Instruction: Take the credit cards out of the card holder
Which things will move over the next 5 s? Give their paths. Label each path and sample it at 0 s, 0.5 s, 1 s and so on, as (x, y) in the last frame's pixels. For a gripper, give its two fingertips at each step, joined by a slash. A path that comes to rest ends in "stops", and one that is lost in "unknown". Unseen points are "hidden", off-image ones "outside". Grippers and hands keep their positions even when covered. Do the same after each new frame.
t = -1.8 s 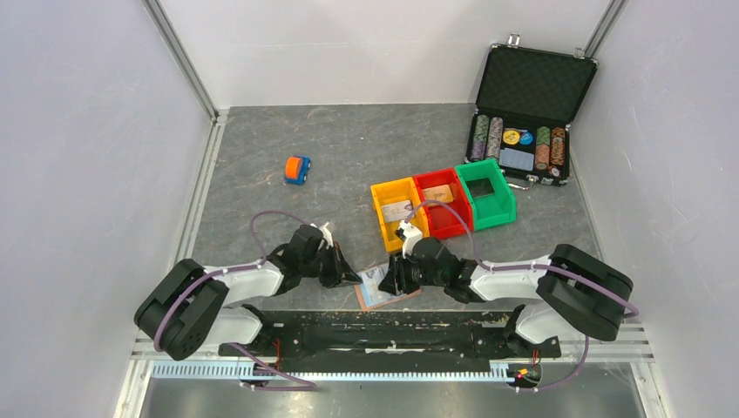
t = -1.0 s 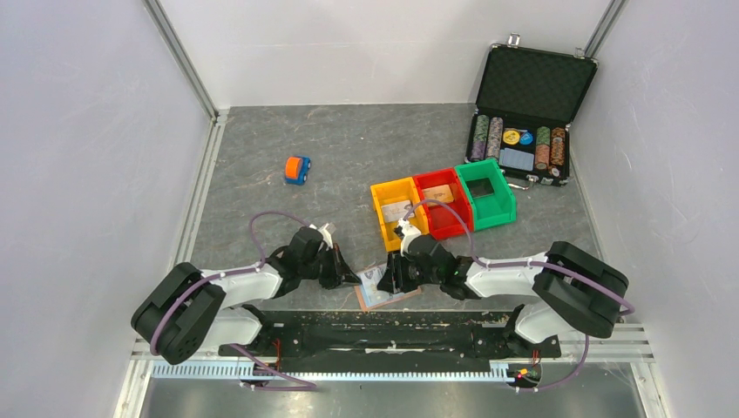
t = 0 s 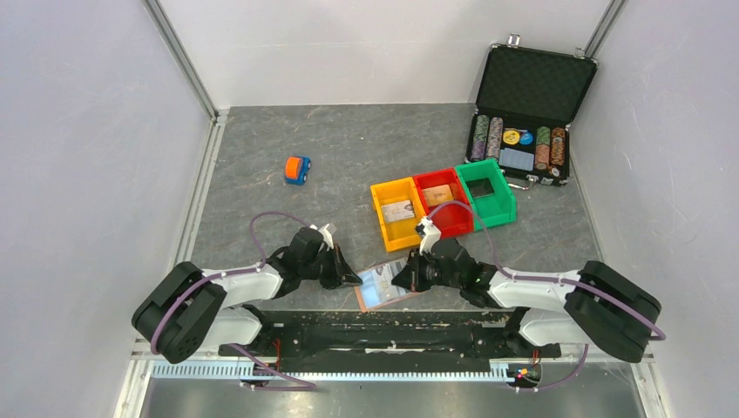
silver-white credit card: (389, 277) (391, 275) (387, 265) (388, 261) (387, 265) (386, 275) (387, 279) (392, 261) (399, 236) (407, 212) (399, 206)
robot's left gripper: (360, 281)/(360, 281) (355, 276)/(366, 271) (365, 262)/(376, 257) (381, 263)/(387, 259) (387, 265)/(387, 265) (386, 277)/(386, 277) (386, 280)/(386, 280) (382, 280)/(387, 280) (361, 256)/(381, 261) (329, 241)/(356, 250) (321, 237)/(349, 247)
robot's right gripper: (393, 280)/(393, 280) (399, 273)/(399, 273) (396, 265)/(396, 265) (398, 261)/(398, 261) (400, 254)/(404, 251) (399, 257)/(402, 249) (396, 262)/(397, 259) (397, 263)/(397, 263) (406, 243)/(406, 243) (421, 202)/(421, 202) (412, 197)/(412, 197)

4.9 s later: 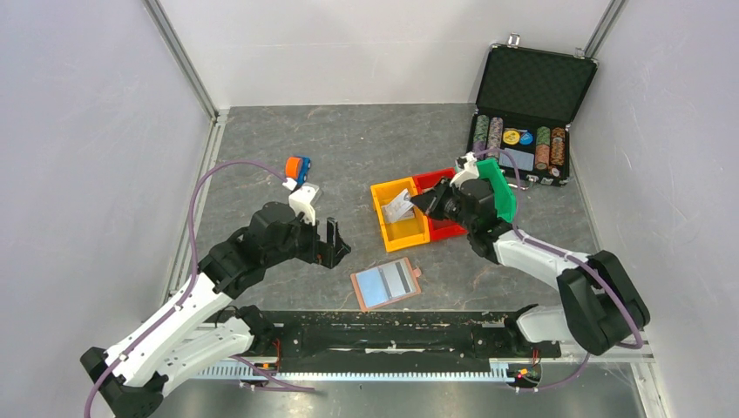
robot's left gripper: (321, 237)/(349, 247) (321, 237)/(348, 247) (320, 237)/(348, 247) (320, 237)/(348, 247) (320, 237)/(348, 247) (320, 237)/(348, 247) (320, 237)/(348, 247) (320, 237)/(348, 247) (320, 237)/(348, 247) (330, 244)/(355, 251) (356, 276)/(366, 276)
robot's right gripper: (414, 197)/(414, 197) (406, 202)/(406, 202) (405, 203)/(405, 203) (405, 205)/(407, 206) (405, 204)/(405, 204) (404, 200)/(404, 200) (404, 197)/(404, 197) (403, 199)/(407, 200) (408, 192)/(414, 193) (396, 217)/(402, 216) (394, 272)/(402, 269)

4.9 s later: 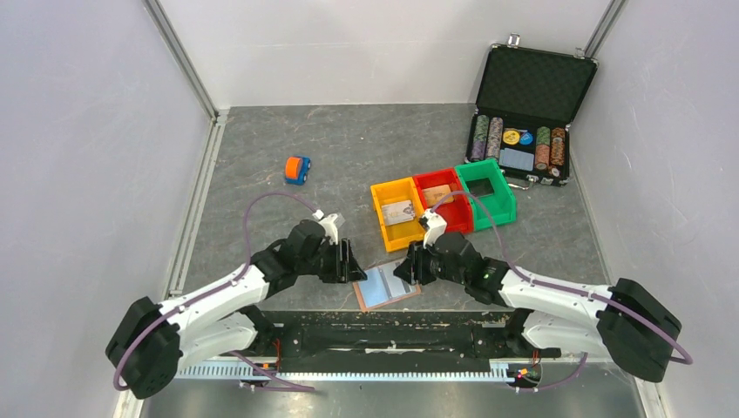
robot's left gripper: (354, 276)/(366, 276) (362, 281)/(369, 281) (367, 283)/(371, 283) (370, 276)/(374, 276) (367, 284)/(372, 284) (368, 284)/(373, 283) (368, 284)/(373, 284) (367, 284)/(372, 284) (357, 284)/(363, 284) stops

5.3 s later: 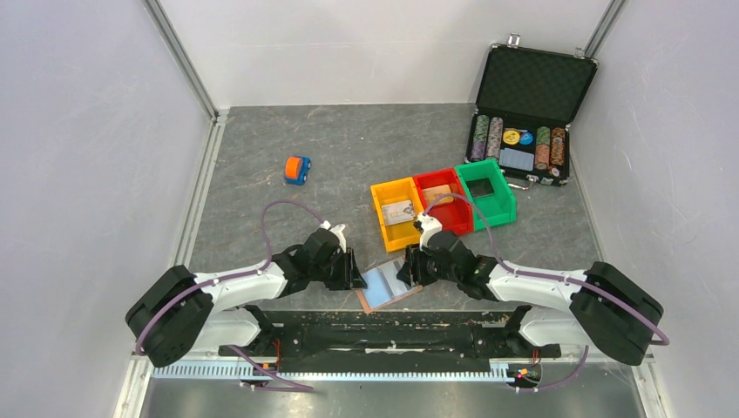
robot's right gripper: (398, 275)/(407, 271) (393, 277)/(402, 274) (394, 276)/(402, 273) (399, 275)/(408, 272) (396, 274)/(406, 270) (398, 274)/(407, 270) (392, 278)/(400, 274) (394, 281)/(401, 278) (393, 279)/(400, 277) (390, 277)/(395, 275) (383, 282)/(388, 280)

